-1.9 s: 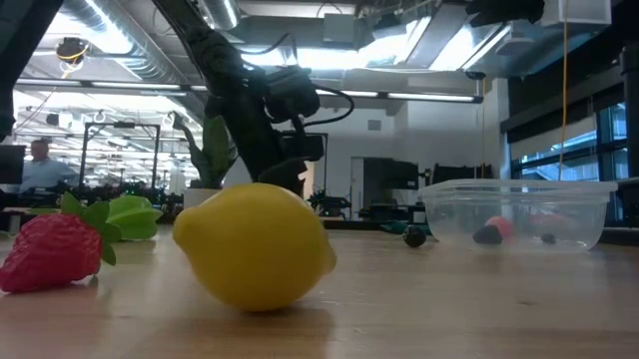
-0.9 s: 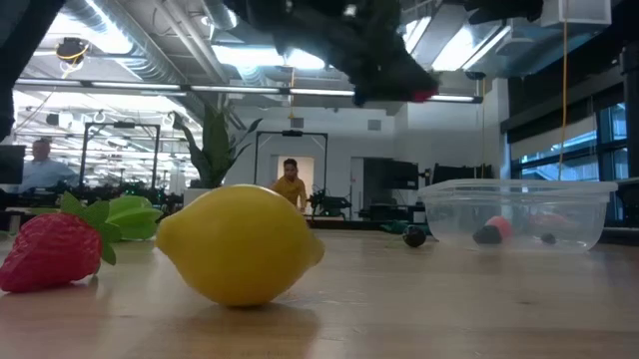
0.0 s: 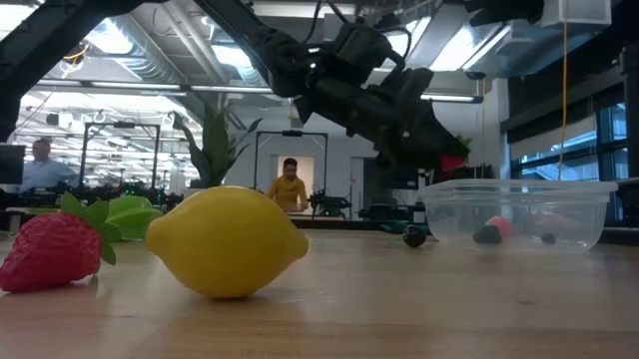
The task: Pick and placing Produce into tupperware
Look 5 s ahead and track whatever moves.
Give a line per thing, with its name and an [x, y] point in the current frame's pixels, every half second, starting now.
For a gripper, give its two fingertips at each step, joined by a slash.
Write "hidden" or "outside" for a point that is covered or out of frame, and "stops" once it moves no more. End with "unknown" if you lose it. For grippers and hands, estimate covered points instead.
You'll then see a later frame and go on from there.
yellow lemon: [227, 242] [234, 243] [235, 244] [244, 245] [239, 244] [231, 242] [233, 243] [241, 245] [239, 245] [236, 245] [234, 243]
dark red strawberry: [453, 157] [473, 225] stops
robot's left gripper: [456, 165]/[465, 155] [457, 162]/[468, 150] [396, 148]/[401, 135] [401, 169]/[405, 162] [419, 204]/[426, 200] [417, 215]/[425, 214] [417, 213]/[426, 212] [416, 214]/[429, 212] [413, 214]/[429, 212] [413, 218]/[428, 216] [412, 218]/[425, 216]

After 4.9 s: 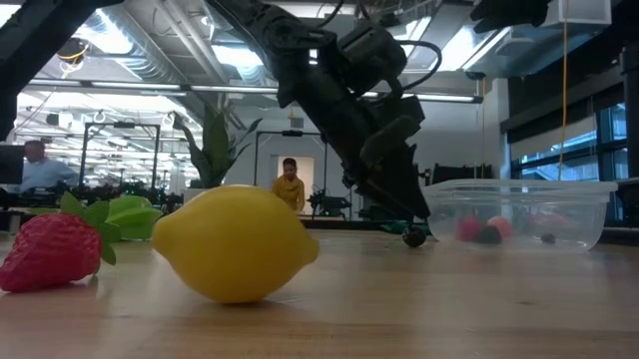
robot's left gripper: [412, 218]/[425, 216] [414, 231]/[428, 230] [416, 243]/[429, 242] [417, 242]/[424, 241] [418, 153]/[422, 150] [438, 129]/[438, 128] [436, 132]/[445, 118] [440, 130]/[452, 105] [385, 177]/[393, 171] [396, 195]/[399, 198] [413, 213]/[418, 214]

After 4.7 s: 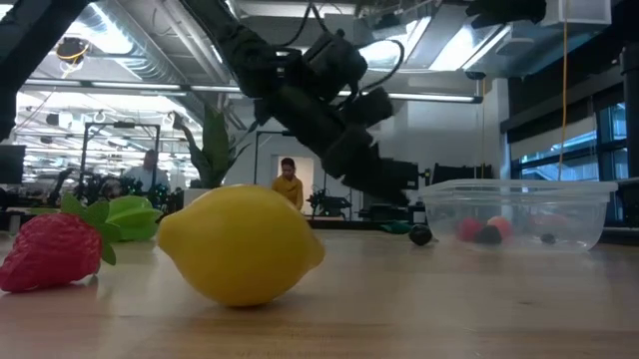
blackberry: [420, 234] [422, 234] [422, 234] [423, 234] [424, 234] [424, 234] [423, 233] [404, 145] [452, 138] [487, 147] [503, 181]
robot's left gripper: [403, 200]/[406, 203] [417, 212]/[424, 215] [422, 225]/[430, 229] [432, 238]/[443, 243] [429, 242]/[437, 244] [429, 244]/[434, 245] [427, 241]/[433, 242] [412, 155]/[415, 152] [457, 106]/[462, 101] [490, 167]/[497, 163] [483, 169]/[494, 162]

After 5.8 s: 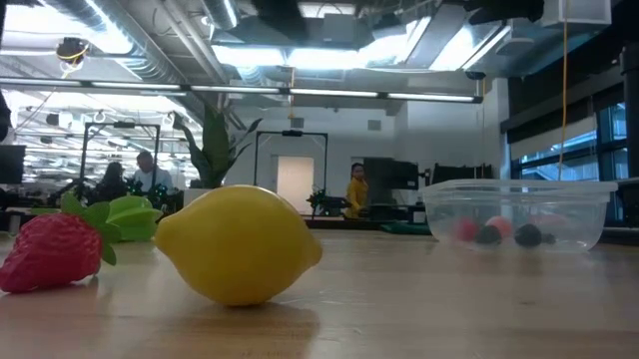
green starfruit: [131, 217] [131, 217] [131, 217] [131, 217] [131, 217] [131, 217] [131, 217] [154, 204] [213, 171] [272, 137] [358, 113]
robot's left gripper: [306, 47]/[309, 42] [250, 63]/[246, 54] [239, 76]/[235, 73] [174, 87]/[202, 81] [120, 166]/[162, 167] [107, 205]/[153, 205] [112, 230]/[159, 229] [120, 230]/[158, 230] [128, 230]/[162, 228] [251, 166]/[277, 150] [353, 120]/[372, 98]
robot's right gripper: [463, 11]/[468, 24] [459, 4]/[464, 16] outside/[462, 13] stops

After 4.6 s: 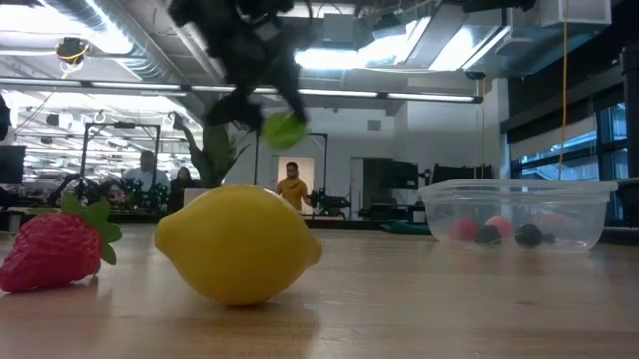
green starfruit: [284, 131] [376, 109] [459, 136] [483, 149] [488, 176] [494, 217] [490, 222] stops
robot's left gripper: [281, 145]/[304, 126] [375, 121]/[394, 98] [459, 149]/[479, 121] [481, 161]/[504, 132] [481, 163]/[504, 135] [483, 155]/[510, 120] [375, 82]/[391, 72] [261, 78]/[271, 62] [102, 113]/[125, 104] [3, 173]/[20, 168] outside
robot's right gripper: [458, 1]/[462, 12] outside/[461, 10] [458, 0]/[462, 12] [458, 1]/[462, 13] outside/[462, 12] [459, 1]/[462, 13] [462, 6]/[464, 18] [462, 7]/[464, 18] outside/[460, 9] outside/[458, 3] outside/[450, 6]

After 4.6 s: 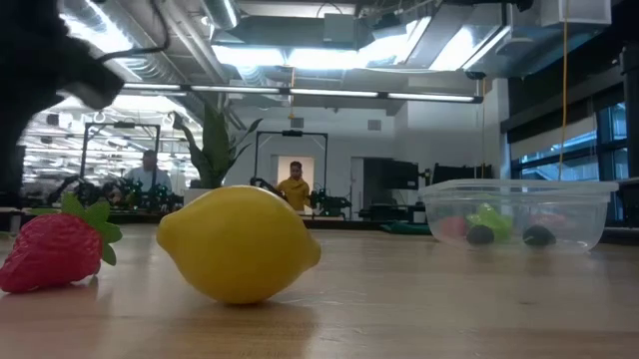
small bright red strawberry: hidden hidden hidden hidden hidden hidden hidden [286, 81] [378, 97] [473, 125] [484, 172]
robot's left gripper: outside outside outside outside outside outside outside [241, 127]/[251, 110] [391, 72]/[398, 57] [480, 143]/[489, 129] [481, 168]/[496, 152]
robot's right gripper: outside/[458, 3] outside/[448, 8] outside/[445, 9] outside/[445, 9] outside/[445, 9] outside/[445, 9] outside/[445, 9] outside/[445, 9] outside/[442, 1] stops

